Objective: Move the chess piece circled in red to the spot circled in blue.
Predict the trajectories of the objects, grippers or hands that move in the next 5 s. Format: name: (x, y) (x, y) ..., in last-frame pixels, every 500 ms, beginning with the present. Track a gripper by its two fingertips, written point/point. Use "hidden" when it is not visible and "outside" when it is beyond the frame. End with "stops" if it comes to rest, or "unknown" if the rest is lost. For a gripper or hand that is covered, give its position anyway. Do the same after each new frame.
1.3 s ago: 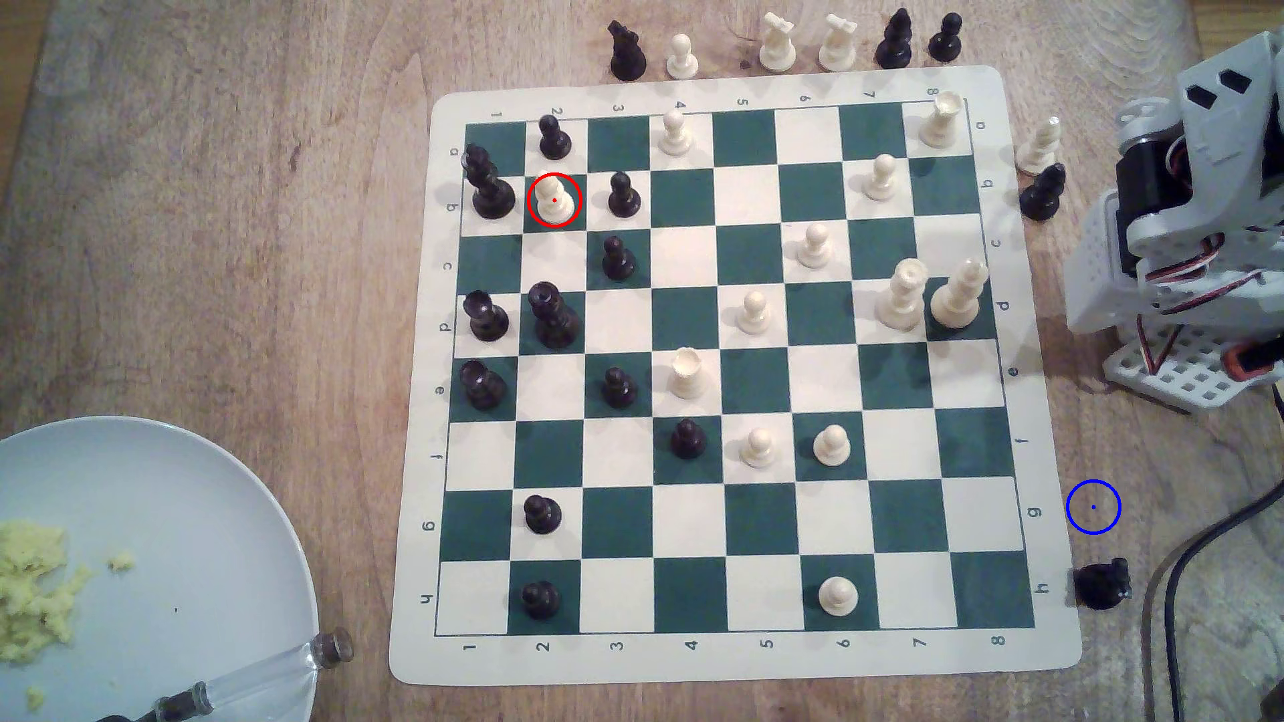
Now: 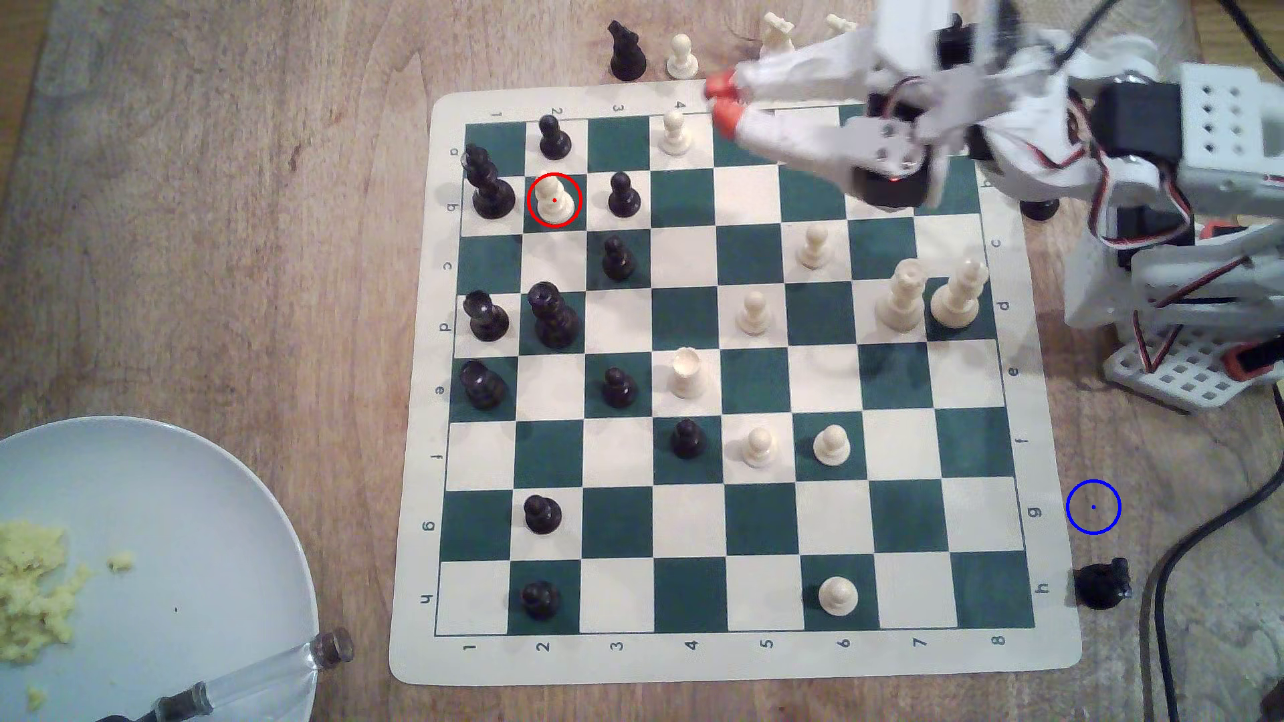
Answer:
white chess bishop: (554, 201) (554, 201) (554, 201) (554, 201) (554, 201) (554, 201) (554, 201) (554, 201) (552, 198) (544, 172) (649, 195)
gripper: (697, 136)/(697, 136) (598, 173)/(598, 173) (548, 186)/(555, 159) (542, 187)/(551, 159) (530, 185)/(540, 156) (539, 190)/(549, 162) (542, 199)/(551, 172) (533, 202)/(541, 180) (533, 204)/(537, 192) (502, 168)/(506, 156) (640, 170)/(643, 157)

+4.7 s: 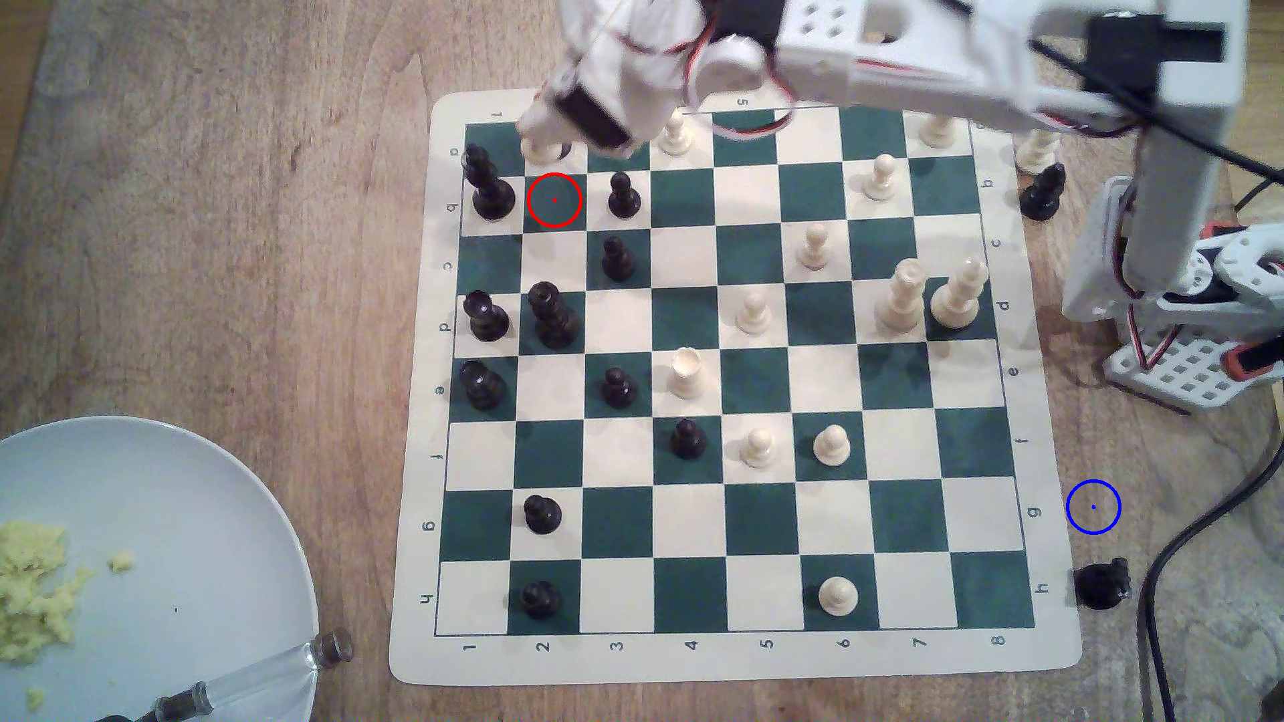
white chess bishop: (542, 140) (720, 231) (903, 459) (1025, 491) (1085, 505) (1110, 513) (1105, 515) stops
gripper: (524, 139)/(529, 127) (715, 231)/(716, 216) (917, 470)/(906, 456) (1049, 505)/(1034, 495) (1116, 510)/(1100, 504) (1154, 519)/(1137, 515) (1148, 522)/(1132, 518) (1144, 519)/(1128, 515) (1140, 516)/(1114, 511) (1128, 489)/(1090, 480) (1157, 435)/(1116, 424)

